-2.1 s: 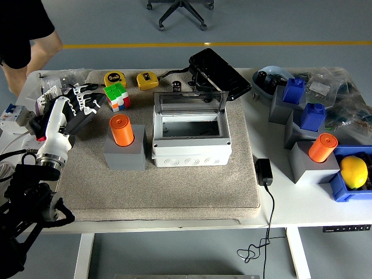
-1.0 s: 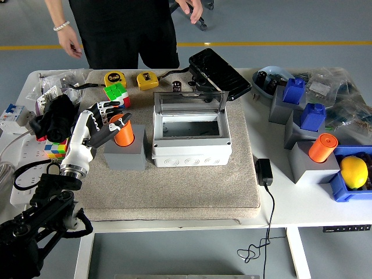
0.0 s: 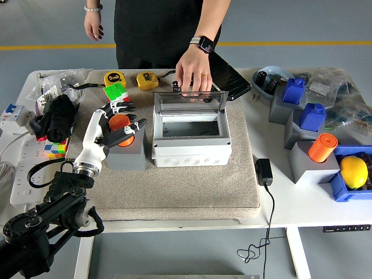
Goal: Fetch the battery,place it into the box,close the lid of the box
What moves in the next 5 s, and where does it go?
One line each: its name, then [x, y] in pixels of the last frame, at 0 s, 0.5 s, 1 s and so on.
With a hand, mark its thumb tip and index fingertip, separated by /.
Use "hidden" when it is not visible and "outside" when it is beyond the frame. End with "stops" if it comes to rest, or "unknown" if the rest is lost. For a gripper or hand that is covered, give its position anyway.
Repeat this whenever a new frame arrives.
orange cylindrical battery: [122, 131] [122, 131] [123, 132] [130, 130] [149, 122] [176, 118] [192, 123] [197, 126] [196, 123] [197, 127] [197, 127]
gray block with round hole: [125, 148] [125, 148] [126, 148] [130, 150] stops
black and white robot hand: [146, 120]/[133, 104] [149, 126]/[136, 106] [150, 124]/[135, 119] [159, 123]/[143, 117] [180, 123]/[164, 112] [208, 134]/[196, 112] [226, 146]/[214, 116] [234, 146]/[218, 119] [234, 138]/[215, 116] [233, 144]/[217, 117] [232, 145]/[219, 118]
human hand with bracelet on the left: [96, 38]/[96, 41] [96, 47]/[95, 49] [101, 50]/[99, 53] [104, 52]/[101, 56] [104, 54]/[102, 57] stops
human hand with watch on the right: [180, 86]/[184, 96] [184, 93]/[191, 104] [184, 93]/[191, 105] [184, 93]/[191, 105] stops

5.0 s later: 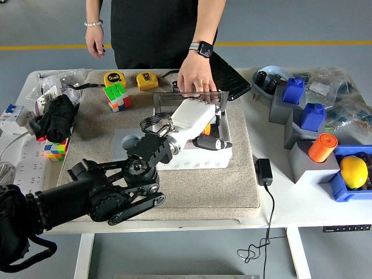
orange cylindrical battery: [197, 127] [177, 130] [173, 131] [173, 131] [173, 131] [180, 131] [191, 130] [192, 130] [194, 130] [199, 131] [201, 131]
black and white robot hand: [232, 145]/[219, 118] [236, 143]/[224, 118] [234, 136]/[221, 112] [205, 134]/[193, 112] [184, 142]/[172, 121] [200, 146]/[188, 125] [231, 146]/[220, 124] [238, 145]/[228, 124] [212, 145]/[201, 125] [229, 149]/[219, 130] [220, 127]/[209, 110]

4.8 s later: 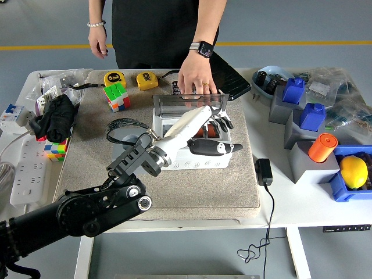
transparent hinged box lid: [191, 104] [191, 104] [191, 104] [191, 104] [191, 105] [192, 112] [191, 124] [191, 127] stops
black and white robot hand: [242, 146]/[233, 127] [186, 97]/[173, 83] [165, 87]/[151, 71] [168, 103]/[157, 82] [176, 113]/[165, 92] [191, 128]/[178, 105] [196, 134]/[185, 111] [171, 95]/[160, 79] [106, 50]/[96, 40] [65, 34]/[53, 28] [65, 49]/[54, 43]
human hand with watch on the right: [183, 94]/[188, 107] [180, 92]/[185, 108] [179, 91]/[183, 108] [177, 90]/[183, 108] [176, 90]/[183, 108] [177, 90]/[184, 108] [176, 89]/[183, 108] [137, 66]/[144, 77] outside outside outside

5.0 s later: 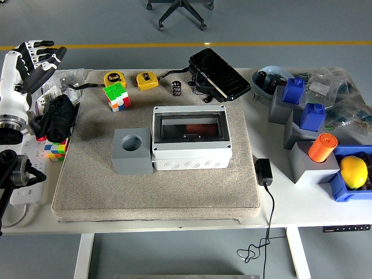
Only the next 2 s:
black and white robot hand: [65, 49]/[54, 43] [56, 47]/[45, 42] [53, 46]/[43, 41] [49, 44]/[39, 39] [47, 39]/[36, 36]

